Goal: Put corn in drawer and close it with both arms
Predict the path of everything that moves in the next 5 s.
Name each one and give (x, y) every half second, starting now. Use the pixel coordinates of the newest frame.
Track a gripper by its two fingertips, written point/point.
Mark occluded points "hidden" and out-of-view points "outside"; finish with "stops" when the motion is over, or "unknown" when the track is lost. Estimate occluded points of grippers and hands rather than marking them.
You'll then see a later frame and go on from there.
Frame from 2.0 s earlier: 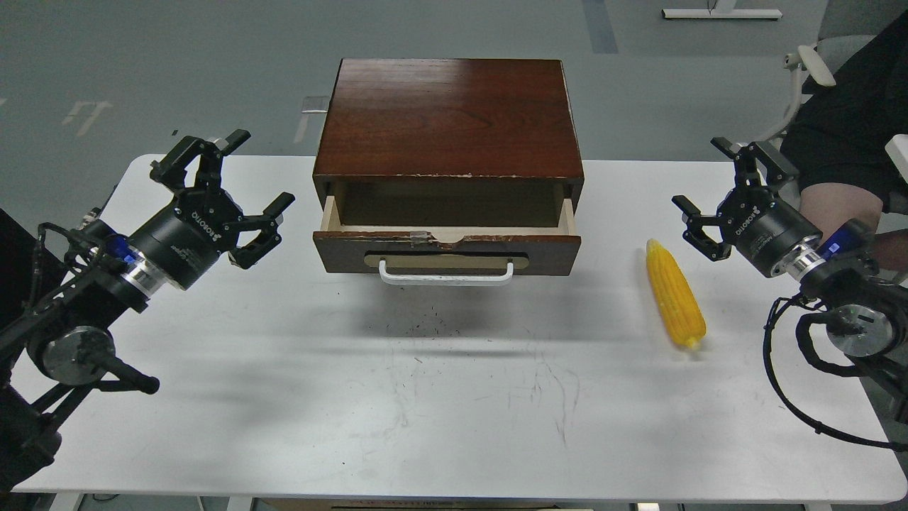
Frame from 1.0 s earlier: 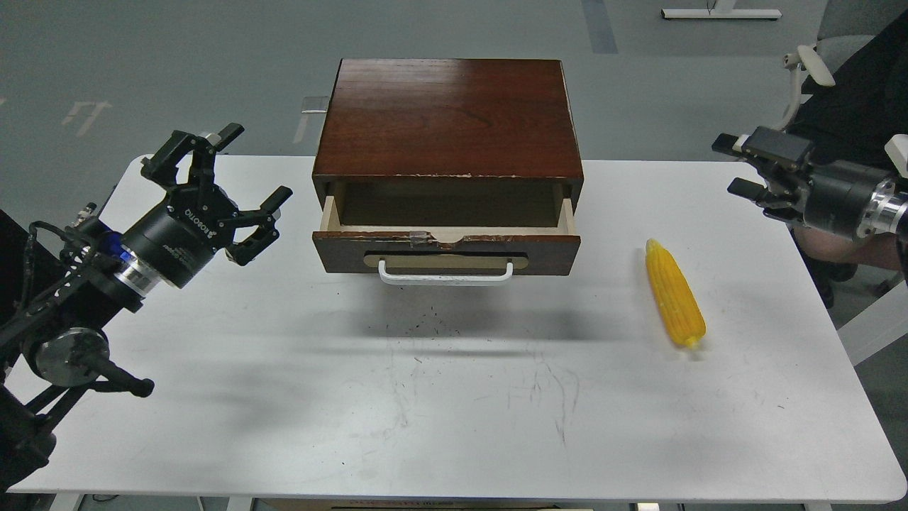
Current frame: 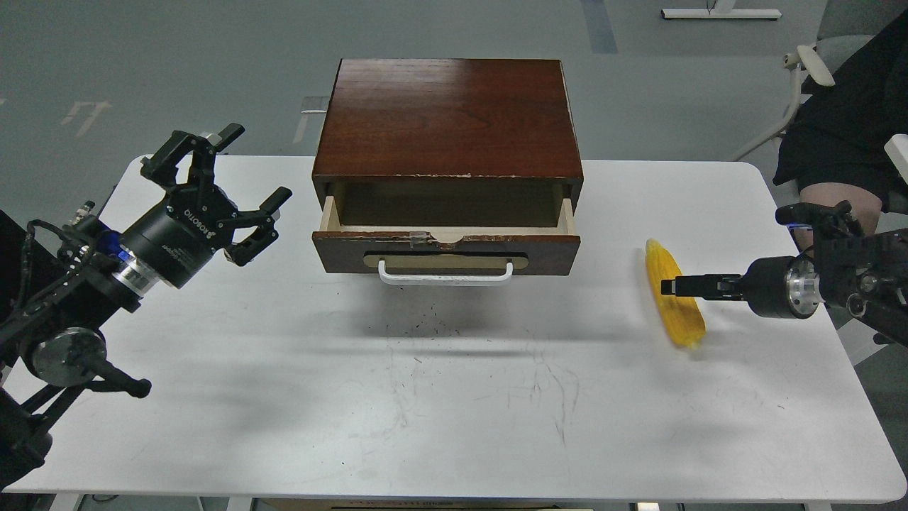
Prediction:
yellow corn cob: (675, 295) (675, 295) (675, 185) (563, 94) (505, 146) (452, 196) (468, 199) (480, 197) (489, 192) stops
robot's left gripper: (232, 121)/(281, 179) (231, 121)/(281, 179) (230, 120)/(280, 178) (228, 117)/(278, 175) (223, 117)/(273, 175) (219, 116)/(269, 174) (219, 115)/(269, 174) (216, 114)/(267, 172) (192, 98)/(251, 155) (269, 99)/(307, 156) (454, 243)/(438, 233)
robot's right gripper: (667, 288)/(701, 291) (676, 305)/(679, 305) (678, 200)/(680, 200) (564, 114)/(566, 113) (492, 172)/(492, 169) (485, 211)/(485, 192) (491, 230)/(493, 175) (449, 173)/(474, 113) (569, 31)/(594, 67) (715, 103)/(692, 158) (726, 139)/(699, 192)

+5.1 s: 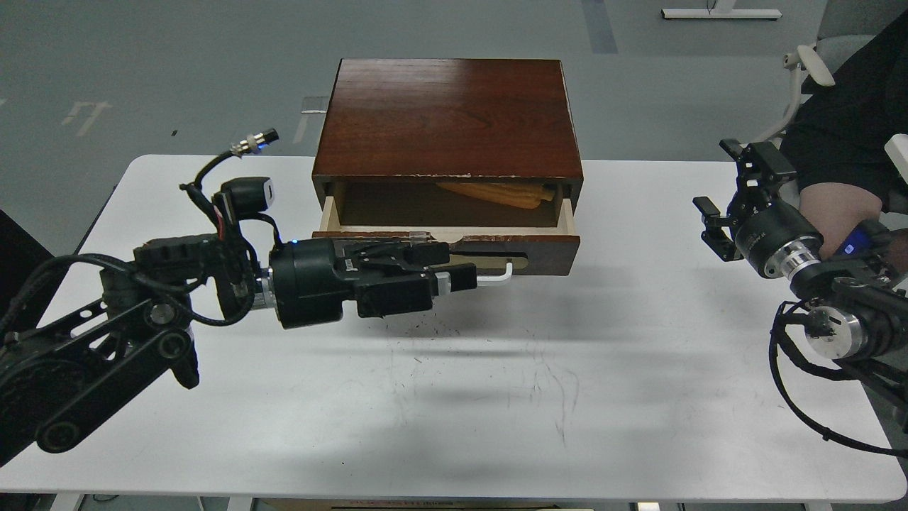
yellow corn cob: (490, 192) (490, 192) (490, 192) (490, 190) (491, 189) (492, 179) (492, 173) hidden hidden hidden hidden
wooden drawer with white handle: (447, 227) (447, 227) (447, 227) (446, 226) (445, 224) (445, 214) (446, 206) (447, 199) stops
robot's left gripper: (476, 272)/(456, 254) (485, 323)/(485, 323) (458, 301)/(458, 301) (441, 289)/(441, 289) (436, 283)/(436, 283) (425, 267)/(425, 267) (418, 254)/(418, 254) (417, 240)/(417, 240) stops
robot's right gripper: (727, 142)/(700, 195) (725, 159)/(700, 211) (723, 165)/(700, 217) (724, 168)/(700, 219) (724, 174)/(701, 225) (725, 178)/(702, 229) (725, 182)/(703, 233) (726, 187)/(703, 237) (728, 191)/(705, 241) (735, 194)/(712, 244) (742, 192)/(718, 242)

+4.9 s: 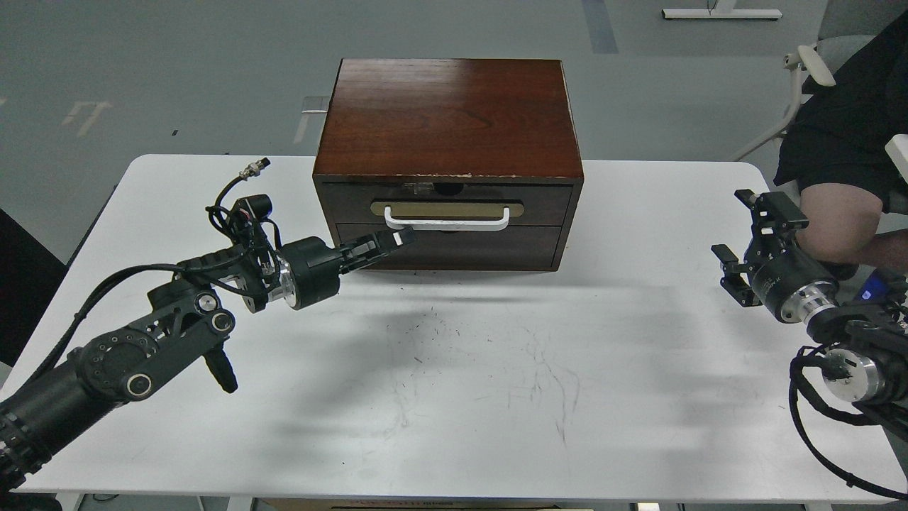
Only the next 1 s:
robot's left gripper: (417, 229)/(417, 229) (373, 218)/(370, 241) (254, 151)/(291, 205)
robot's right gripper: (742, 192)/(718, 243) (748, 173)/(720, 224) (701, 161)/(669, 211)

